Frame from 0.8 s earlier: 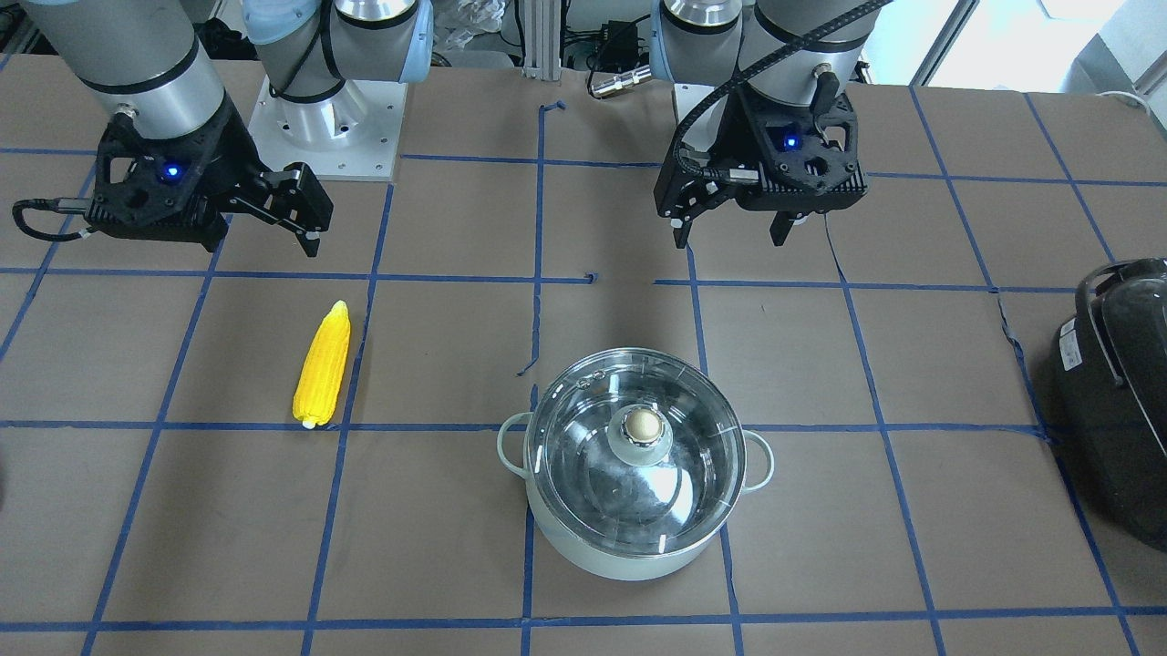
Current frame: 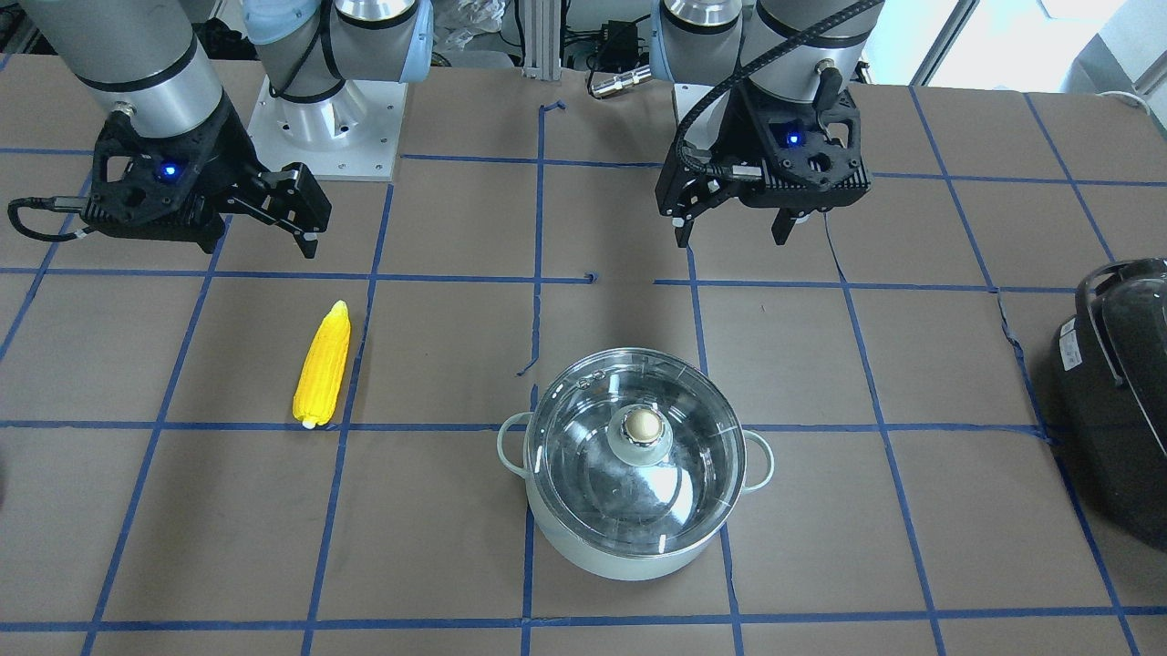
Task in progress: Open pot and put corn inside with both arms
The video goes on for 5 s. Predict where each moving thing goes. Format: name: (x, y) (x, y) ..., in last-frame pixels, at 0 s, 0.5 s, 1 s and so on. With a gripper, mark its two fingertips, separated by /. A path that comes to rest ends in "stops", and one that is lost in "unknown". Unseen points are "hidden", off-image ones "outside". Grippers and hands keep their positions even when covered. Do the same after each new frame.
glass pot lid with knob: (636, 448) (636, 448) (636, 448) (636, 448) (636, 448) (636, 448) (636, 448) (636, 448) (636, 448) (636, 448) (712, 463)
robot's left gripper: (771, 241)/(682, 244) (771, 241)/(682, 244) (771, 241)/(683, 244) (771, 241)/(682, 243) (772, 243)/(683, 245) (766, 260)/(678, 259) (741, 379)/(657, 379) (693, 444)/(611, 445) (679, 445)/(605, 444) (666, 439)/(622, 438) (685, 444)/(640, 444)
robot's right gripper: (311, 252)/(219, 247) (307, 250)/(215, 245) (309, 249)/(217, 244) (311, 255)/(220, 250) (302, 267)/(211, 260) (286, 308)/(195, 297) (293, 364)/(211, 353) (323, 367)/(254, 358) (352, 379)/(289, 372) (357, 384)/(298, 377) (343, 387)/(314, 383)

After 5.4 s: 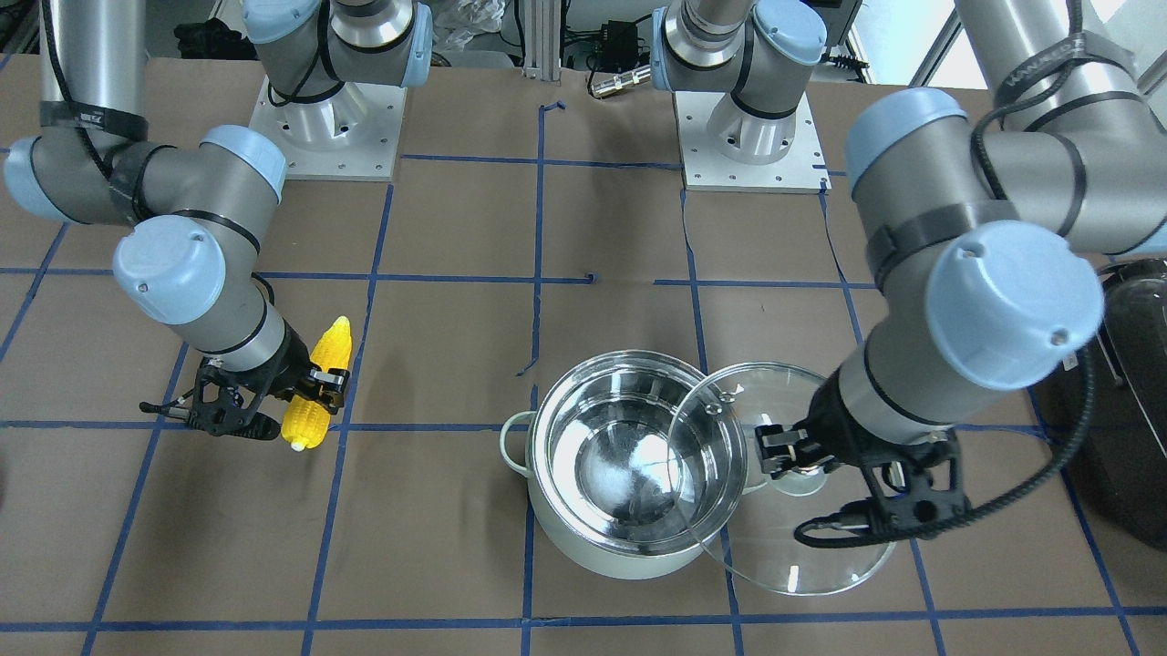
yellow corn cob: (317, 383) (414, 424) (497, 454) (557, 460) (616, 466) stops
glass pot lid with knob: (788, 477) (863, 472) (908, 464) (892, 453) (876, 441) stops
robot's left gripper: (814, 463)/(770, 468) (937, 467)/(896, 468) (934, 460)/(898, 458) (907, 431)/(873, 428) (915, 427)/(868, 423) (939, 404)/(867, 395) (893, 305)/(802, 298) (838, 254)/(744, 246) stops
robot's right gripper: (337, 406)/(306, 402) (390, 440)/(357, 435) (544, 480)/(512, 477) (632, 467)/(601, 467) (666, 450)/(600, 452) (591, 443)/(505, 439) (428, 417)/(336, 405) (312, 338)/(218, 330) (314, 293)/(223, 285) (312, 279)/(221, 270) (309, 272)/(217, 263)

